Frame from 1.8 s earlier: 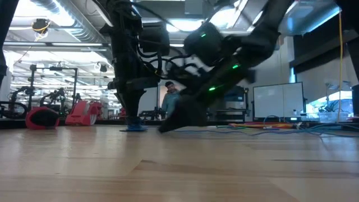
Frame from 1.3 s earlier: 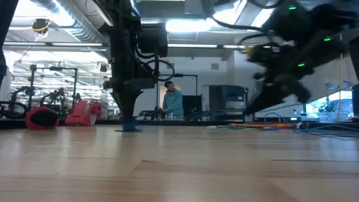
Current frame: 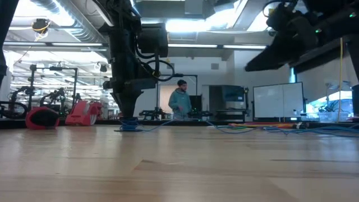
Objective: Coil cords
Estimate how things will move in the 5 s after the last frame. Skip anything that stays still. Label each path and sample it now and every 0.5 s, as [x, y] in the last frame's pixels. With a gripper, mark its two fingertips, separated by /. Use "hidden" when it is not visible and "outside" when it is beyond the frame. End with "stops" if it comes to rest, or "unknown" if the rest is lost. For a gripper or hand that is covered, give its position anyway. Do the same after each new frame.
blue cord: [247, 129] [247, 129] [247, 129] [251, 127] [255, 125] [260, 126] [264, 127] [266, 128] stops
robot's right gripper: [250, 66]/[249, 70] [212, 95]/[213, 96] [180, 116]/[182, 116] [178, 124]/[180, 123] [201, 112]/[201, 112] [278, 103]/[278, 103] [273, 84]/[273, 84] [253, 71]/[254, 75] [212, 103]/[215, 104] [186, 124]/[190, 123] [191, 129]/[191, 129]

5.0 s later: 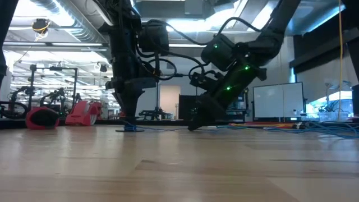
blue cord: [266, 128] [269, 123] [272, 117] [272, 111] [272, 105] [272, 103] [271, 119] [269, 124] stops
robot's left gripper: [131, 120]/[131, 120] [131, 120]/[131, 120] [131, 120]/[131, 120] [131, 120]/[131, 120] [131, 120]/[131, 120] [131, 120]/[131, 120] [132, 120]/[132, 120] [143, 94]/[143, 94] [171, 48]/[171, 48] [159, 35]/[159, 35] [130, 30]/[130, 30]
robot's right gripper: [191, 129]/[191, 129] [234, 114]/[234, 114] [268, 101]/[268, 101] [274, 78]/[274, 78] [279, 62]/[279, 62] [285, 51]/[285, 51] [280, 52]/[281, 55] [277, 43]/[278, 49] [275, 36]/[275, 42] [271, 31]/[270, 32] [271, 29]/[271, 29]

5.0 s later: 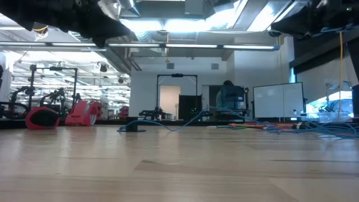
robot's left gripper: [130, 30]/[130, 30] [131, 31]/[131, 31] [125, 26]/[125, 26] [108, 34]/[108, 34] [93, 40]/[93, 40] [94, 48]/[94, 48] stops
robot's right gripper: [271, 29]/[271, 29] [274, 48]/[274, 48] [280, 50]/[280, 50] [279, 53]/[278, 53] stops

